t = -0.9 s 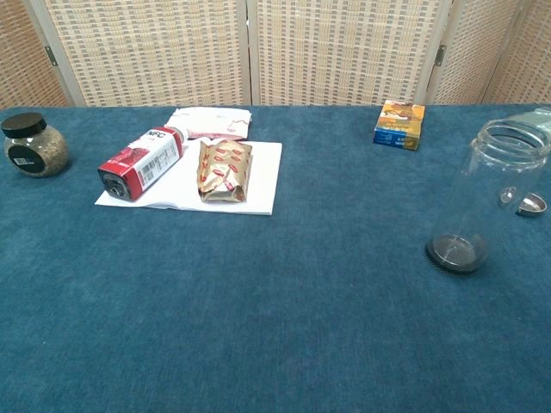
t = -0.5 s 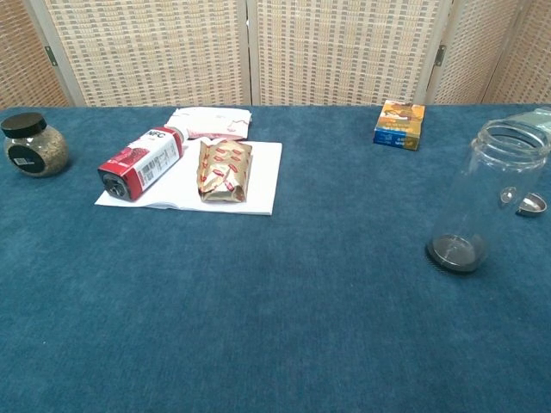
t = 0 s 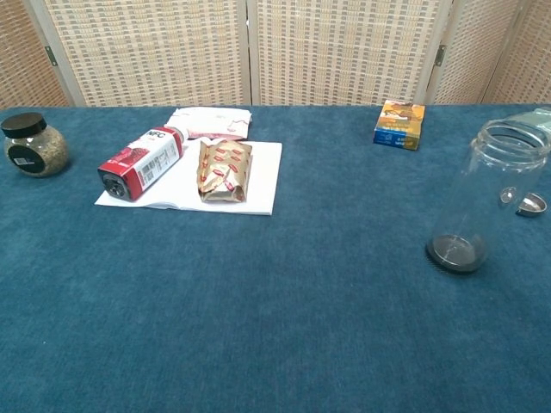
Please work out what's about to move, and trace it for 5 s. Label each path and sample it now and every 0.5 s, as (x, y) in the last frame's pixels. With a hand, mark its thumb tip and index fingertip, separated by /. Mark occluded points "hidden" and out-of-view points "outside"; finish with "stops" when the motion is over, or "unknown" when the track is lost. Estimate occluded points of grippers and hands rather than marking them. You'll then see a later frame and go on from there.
round metal tea strainer: (529, 204) (529, 204) (529, 204) (529, 204) (529, 204) (529, 204) (529, 204) (529, 204) (530, 206) (531, 205) (537, 182)
right robot hand: outside outside outside outside outside (549, 182)/(549, 177) (546, 188)/(539, 184) (538, 193)/(530, 189) (533, 197)/(528, 193) (532, 196)/(530, 193) (540, 173)/(538, 169)

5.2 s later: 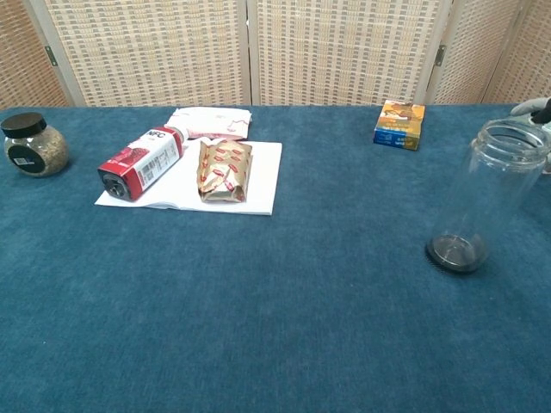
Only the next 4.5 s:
round metal tea strainer: (542, 164) (543, 93) (525, 80) (513, 102) (515, 119) (522, 131) (514, 140) (510, 149) stops
right robot hand: (548, 155)/(544, 151) (549, 79)/(548, 75) (535, 61)/(529, 61) (521, 84)/(515, 85) (522, 101)/(517, 100) (529, 114)/(524, 114) (523, 122)/(509, 118) (539, 127)/(479, 99) outside outside

